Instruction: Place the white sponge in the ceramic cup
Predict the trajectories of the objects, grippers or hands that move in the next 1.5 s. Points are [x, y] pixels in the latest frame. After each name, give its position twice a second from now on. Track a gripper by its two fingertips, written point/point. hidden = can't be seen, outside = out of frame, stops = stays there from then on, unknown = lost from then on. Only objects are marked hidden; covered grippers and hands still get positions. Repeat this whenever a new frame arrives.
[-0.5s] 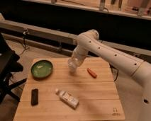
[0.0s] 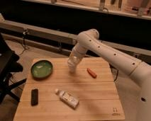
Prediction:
robot's right gripper: [76, 62]/[73, 60] [79, 64]/[69, 56] [78, 64]/[66, 55] [76, 63]/[70, 58]

